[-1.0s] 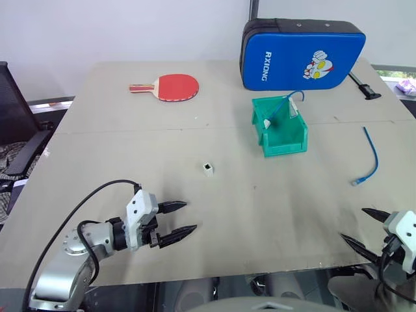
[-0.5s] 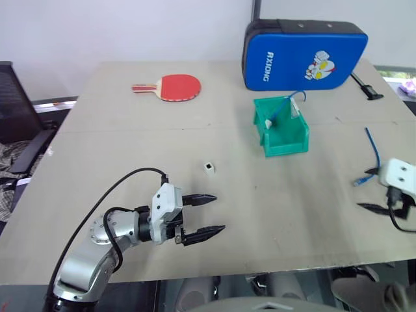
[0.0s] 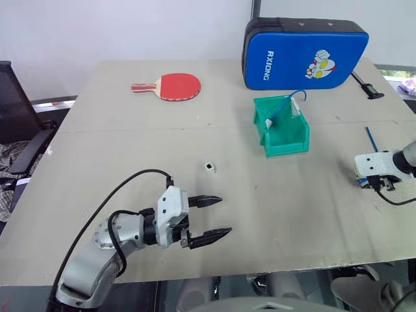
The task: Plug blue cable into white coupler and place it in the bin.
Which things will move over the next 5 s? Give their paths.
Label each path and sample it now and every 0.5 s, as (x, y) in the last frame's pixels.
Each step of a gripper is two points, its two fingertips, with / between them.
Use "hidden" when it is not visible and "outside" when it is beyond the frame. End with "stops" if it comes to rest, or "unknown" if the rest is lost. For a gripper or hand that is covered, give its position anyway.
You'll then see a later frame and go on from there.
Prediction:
blue network cable: (374, 160) (318, 166) (310, 169) (301, 172) (294, 174) (283, 170) (292, 162) (296, 165) (300, 168) (301, 168) (273, 135)
white coupler: (209, 169) (209, 169) hidden hidden (209, 169) hidden hidden (209, 169) (211, 169) (211, 164) (240, 176)
left gripper: (223, 199)/(232, 229) (220, 187)/(231, 213) (235, 186)/(243, 203) (251, 186)/(255, 194) (261, 186)/(262, 189) (259, 176)/(260, 179) (247, 173)/(250, 177) (198, 160)/(208, 170) (205, 165)/(213, 176) (210, 164)/(216, 170) (240, 174)/(243, 183)
right gripper: (361, 175)/(359, 187) (287, 178)/(289, 185) (299, 187)/(294, 199) (311, 195)/(299, 212) (303, 191)/(287, 205) (266, 169)/(257, 172) (263, 168)/(259, 171) (266, 171)/(263, 174) (269, 175)/(265, 177) (270, 175)/(266, 178) (247, 161)/(244, 165)

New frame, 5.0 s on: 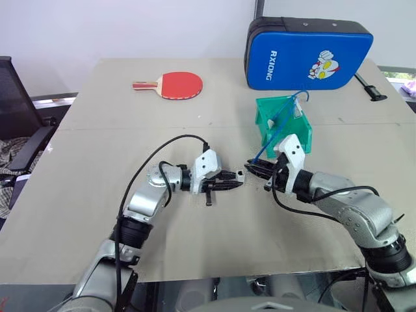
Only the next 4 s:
blue network cable: (273, 135) (262, 142) (263, 136) (254, 142) (240, 140) (237, 138) (246, 143) (273, 115) (328, 62)
white coupler: (240, 176) (239, 182) (239, 185) (239, 186) (237, 187) (236, 188) (239, 188) (255, 163) (285, 117)
left gripper: (240, 174)/(243, 183) (239, 180)/(242, 189) (238, 182)/(240, 191) (237, 183)/(240, 192) (236, 184)/(239, 193) (235, 185)/(237, 194) (238, 186)/(242, 194) (234, 174)/(241, 188) (225, 155)/(239, 179)
right gripper: (247, 161)/(244, 165) (243, 171)/(240, 177) (241, 166)/(239, 172) (237, 172)/(235, 179) (232, 174)/(229, 181) (230, 176)/(228, 183) (239, 169)/(230, 183) (254, 152)/(250, 157) (291, 102)/(285, 106)

